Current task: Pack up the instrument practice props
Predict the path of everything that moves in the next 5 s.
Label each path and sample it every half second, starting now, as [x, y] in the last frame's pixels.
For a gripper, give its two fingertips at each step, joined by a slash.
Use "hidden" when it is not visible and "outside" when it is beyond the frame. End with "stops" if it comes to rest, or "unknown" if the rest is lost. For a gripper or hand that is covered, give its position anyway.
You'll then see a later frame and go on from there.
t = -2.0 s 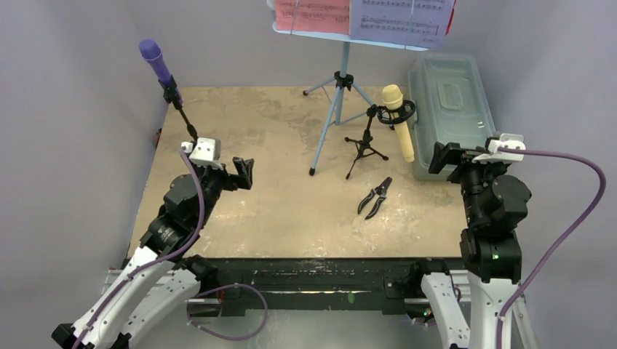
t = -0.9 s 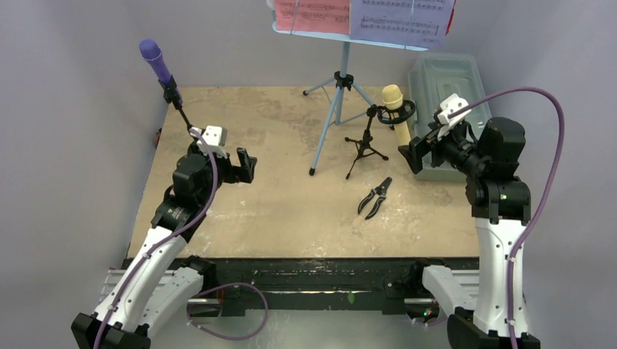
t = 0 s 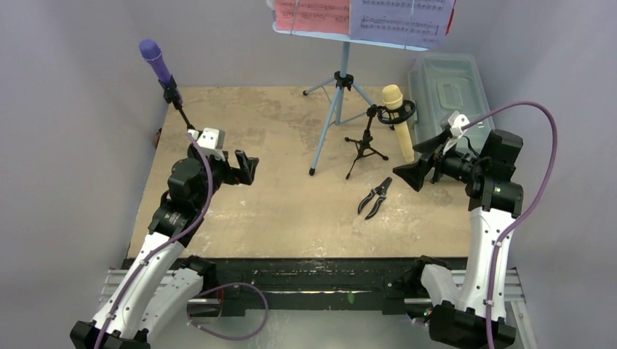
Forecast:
cream microphone: [399, 122] [399, 122] [399, 122] [399, 122] [399, 122] [399, 122] [399, 122] [399, 122] [399, 122] [396, 122] [382, 130]
black tripod mic stand with shock mount: [376, 134] [376, 134] [376, 134] [376, 134] [376, 134] [376, 134] [376, 134] [376, 134] [376, 134] [373, 135] [361, 142]
robot's left gripper: [228, 152]/[257, 158] [228, 153]/[256, 159] [235, 153]/[262, 160] [248, 154]/[271, 166] [263, 159]/[282, 172] [282, 160]/[300, 173] [333, 139]/[350, 155] [357, 116]/[370, 130] [368, 118]/[374, 125] [374, 122]/[375, 123] [362, 132]/[363, 133]
robot's right gripper: [394, 168]/[413, 147] [400, 159]/[422, 140] [396, 143]/[414, 122] [391, 150]/[408, 129] [389, 140]/[404, 120] [388, 136]/[404, 117] [390, 144]/[406, 124] [393, 145]/[410, 125] [395, 145]/[412, 125] [396, 145]/[413, 125] [397, 156]/[412, 133]

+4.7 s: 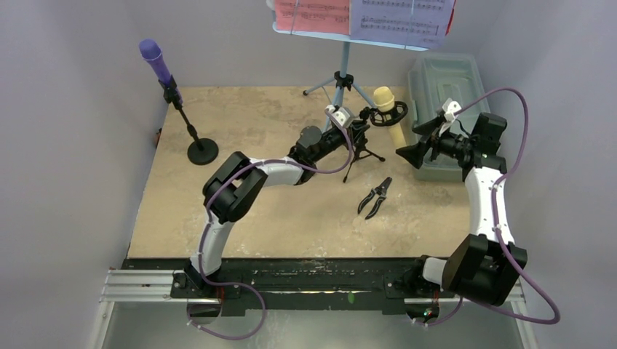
cream microphone: [392, 122] [372, 136] [352, 150] [338, 155] [328, 157] [318, 160] [322, 161] [325, 160] [325, 160] [330, 161] [334, 163]
black tripod mic stand with shock mount: [370, 136] [353, 148] [336, 159] [324, 166] [313, 170] [302, 174] [305, 174] [307, 174] [307, 174] [310, 176] [313, 177]
robot's left gripper: [369, 124]/[370, 125] [353, 136]/[354, 137] [332, 144]/[333, 145] [318, 150]/[319, 151] [300, 151]/[302, 151] [291, 160]/[292, 160] [294, 163]/[299, 164] [293, 170]/[317, 181] [306, 175]/[326, 198] [310, 165]/[331, 188] [310, 157]/[334, 173]
robot's right gripper: [397, 150]/[413, 130] [397, 167]/[409, 140] [395, 181]/[404, 152] stops

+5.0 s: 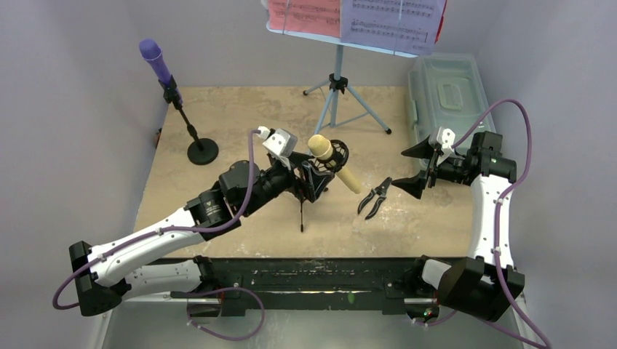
cream microphone: [335, 163] [334, 163] [334, 163] [334, 163] [334, 163] [331, 157] [327, 147] [314, 133] [302, 122] [286, 121] [271, 120]
robot's left gripper: [310, 156]/[333, 173] [305, 146]/[330, 151] [309, 146]/[331, 146] [312, 143]/[331, 143] [317, 143]/[330, 143] [316, 139]/[329, 140] [311, 130]/[325, 131] [298, 115]/[313, 116] [282, 106]/[298, 106] [263, 102]/[279, 103] [247, 100]/[262, 101]

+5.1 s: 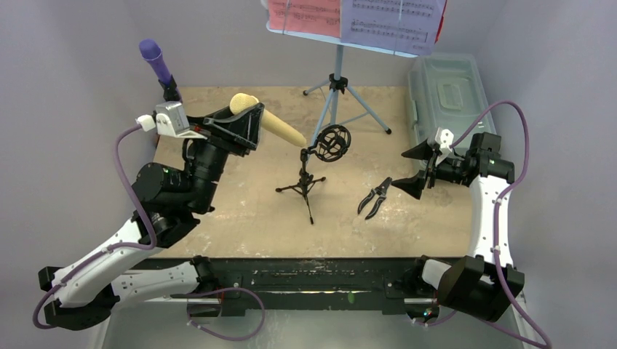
cream microphone: [268, 120] [259, 145] [293, 183] [317, 207] [332, 210] [336, 204] [340, 204] [342, 204] [341, 202] [350, 193] [364, 178]
robot's left gripper: [243, 101]/[259, 102] [244, 124]/[258, 131] [292, 169]/[302, 182] [313, 188]/[319, 202] [325, 192]/[333, 203] [329, 188]/[338, 197] [336, 191]/[346, 199] [335, 190]/[346, 198] [329, 186]/[341, 195] [314, 187]/[334, 199] [307, 198]/[327, 213]
robot's right gripper: [392, 181]/[402, 154] [392, 181]/[402, 154] [391, 183]/[401, 157] [387, 190]/[396, 163] [369, 207]/[371, 178] [356, 219]/[352, 190] [347, 221]/[342, 198] [341, 218]/[338, 209] [340, 214]/[337, 204] [347, 207]/[346, 197] [359, 184]/[362, 176]

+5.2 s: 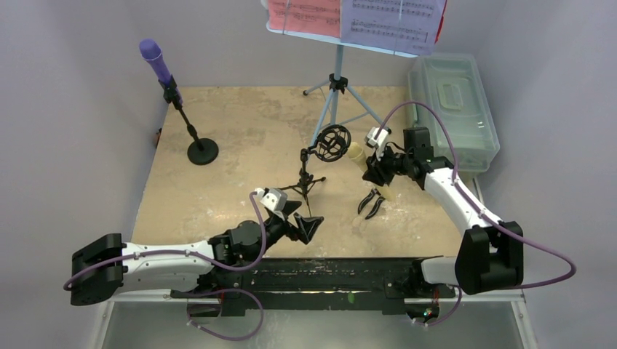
cream microphone: [371, 171] [387, 162] [397, 160] [400, 162] [406, 163] stops
robot's left gripper: [302, 202]/[323, 216] [298, 203]/[319, 217] [294, 204]/[316, 218] [291, 205]/[313, 218] [289, 204]/[311, 217] [288, 205]/[310, 217] [287, 204]/[309, 217] [282, 201]/[307, 214] [282, 180]/[307, 192] [282, 169]/[306, 183] [287, 167]/[308, 183]
robot's right gripper: [363, 177]/[368, 169] [375, 164]/[383, 158] [389, 156]/[398, 153] [395, 161]/[404, 158] [396, 163]/[412, 158] [396, 162]/[412, 157] [391, 157]/[407, 151] [378, 162]/[392, 152] [369, 166]/[382, 154] [372, 171]/[384, 148] [370, 180]/[377, 156]

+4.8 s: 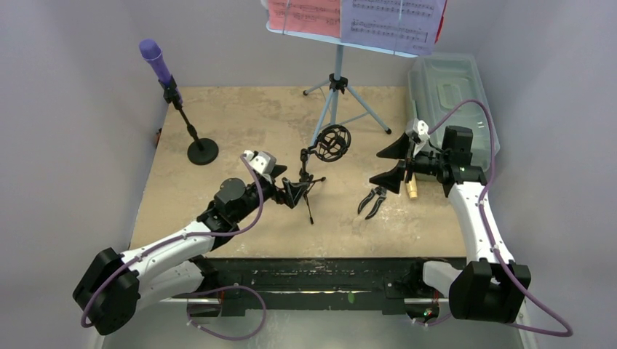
black tripod mic stand with shock mount: [314, 168] [314, 168] [314, 168] [314, 167] [310, 166] [322, 169] [334, 172] [337, 172] stops
robot's left gripper: [287, 167]/[308, 183] [290, 165]/[310, 183] [298, 163]/[311, 176] [309, 162]/[311, 165] [307, 163]/[308, 164] [318, 172]/[320, 174] [331, 173]/[333, 174] [334, 172]/[336, 172] [335, 173]/[338, 174] stops
robot's right gripper: [370, 179]/[377, 155] [370, 181]/[377, 156] [370, 182]/[377, 157] [370, 182]/[377, 157] [370, 182]/[377, 157] [362, 185]/[367, 166] [346, 188]/[349, 174] [340, 190]/[342, 180] [339, 189]/[340, 183] [338, 190]/[339, 186] [342, 196]/[341, 190]

